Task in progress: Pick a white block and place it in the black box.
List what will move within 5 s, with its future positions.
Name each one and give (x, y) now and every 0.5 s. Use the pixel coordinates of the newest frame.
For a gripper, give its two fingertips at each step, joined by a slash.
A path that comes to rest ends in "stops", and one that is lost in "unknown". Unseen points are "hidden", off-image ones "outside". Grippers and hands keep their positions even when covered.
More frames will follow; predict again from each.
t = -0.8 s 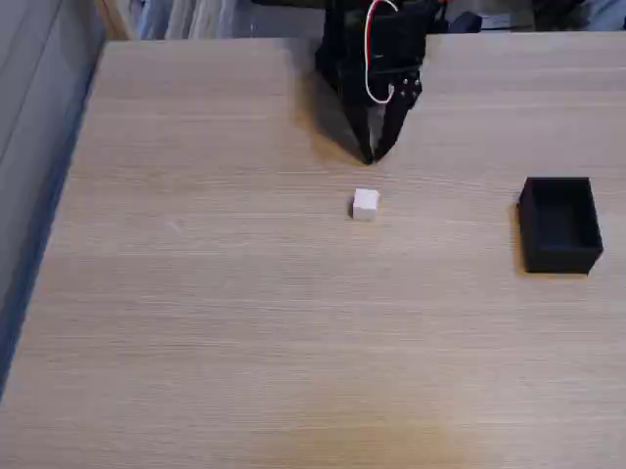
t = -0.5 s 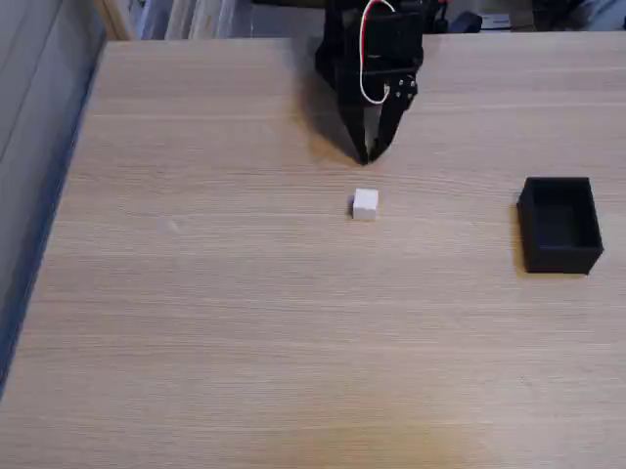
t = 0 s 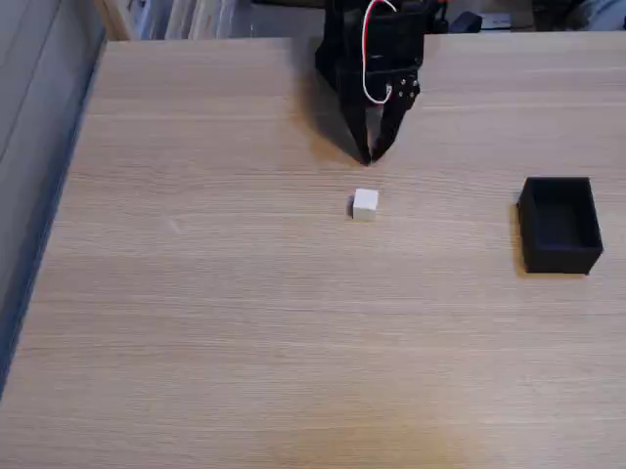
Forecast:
white block: (366, 204) (366, 204) (366, 204) (366, 204) (366, 204) (366, 204) (366, 204) (366, 204) (362, 204) (368, 196) (398, 174)
gripper: (372, 160)/(372, 160) (373, 160)/(373, 160) (373, 161)/(373, 161) (369, 149)/(369, 149) (362, 149)/(371, 149) (350, 165)/(392, 164) (348, 182)/(391, 180) (345, 207)/(390, 206) (346, 212)/(387, 210) (346, 213)/(363, 212) (376, 195)/(392, 191)

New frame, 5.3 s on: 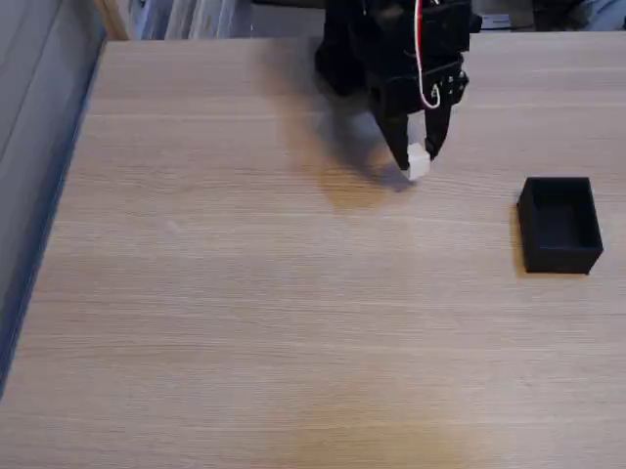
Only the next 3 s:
white block: (416, 161) (500, 155) (557, 179) (558, 220) (554, 244) stops
gripper: (408, 170)/(423, 165) (510, 155)/(524, 146) (552, 189)/(568, 181) (559, 203)/(589, 189) (524, 192)/(527, 191) (411, 176)/(411, 176) (369, 173)/(369, 173)

